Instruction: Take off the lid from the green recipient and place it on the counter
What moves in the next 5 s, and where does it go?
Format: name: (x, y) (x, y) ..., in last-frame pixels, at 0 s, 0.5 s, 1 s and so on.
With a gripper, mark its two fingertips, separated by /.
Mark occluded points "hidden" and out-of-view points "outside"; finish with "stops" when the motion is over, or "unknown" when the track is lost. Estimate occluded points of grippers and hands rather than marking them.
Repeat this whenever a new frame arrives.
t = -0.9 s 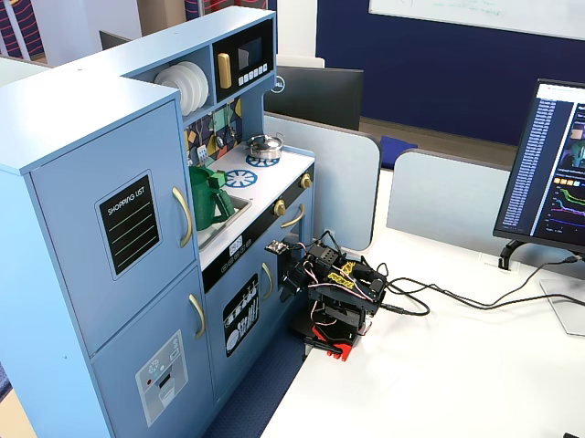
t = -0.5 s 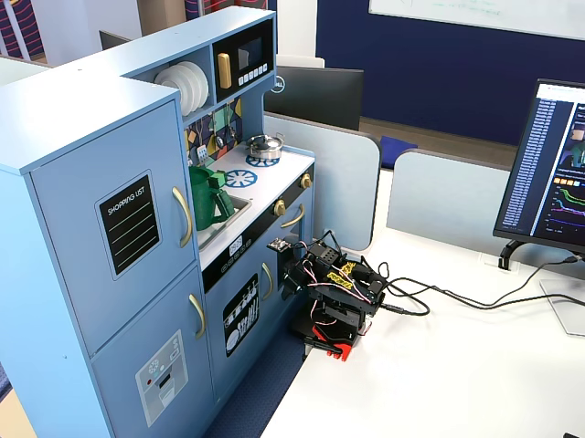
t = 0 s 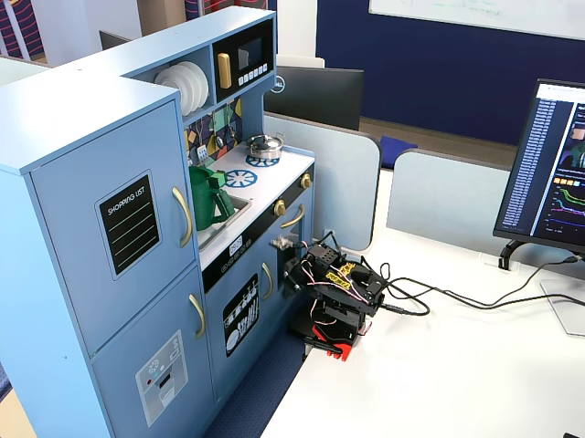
green lid: (201, 177) (201, 177) (201, 177) (201, 177) (201, 177) (201, 177) (201, 177) (201, 175) (212, 160) (235, 158) (255, 170)
black robot gripper: (283, 299)/(285, 295) (253, 243)/(256, 239) (223, 209)/(235, 194) (208, 192)/(224, 176) (200, 186)/(218, 170) (199, 185)/(217, 170) (203, 185)/(217, 173) (205, 181)/(216, 171) (220, 166)/(231, 157) (243, 164)/(255, 158) (261, 176)/(273, 171)

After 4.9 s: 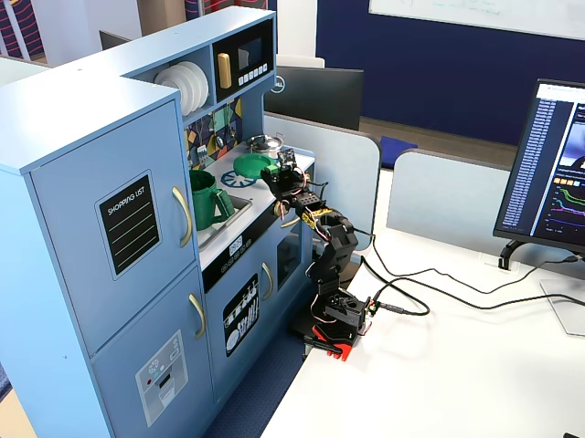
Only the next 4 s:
green lid: (255, 167) (255, 181) stops
black robot gripper: (261, 173)/(273, 169) (261, 185)/(272, 181) (246, 188)/(272, 182) (256, 226)/(274, 221) (266, 264)/(275, 260) (276, 296)/(277, 293) (281, 303)/(283, 299) stops

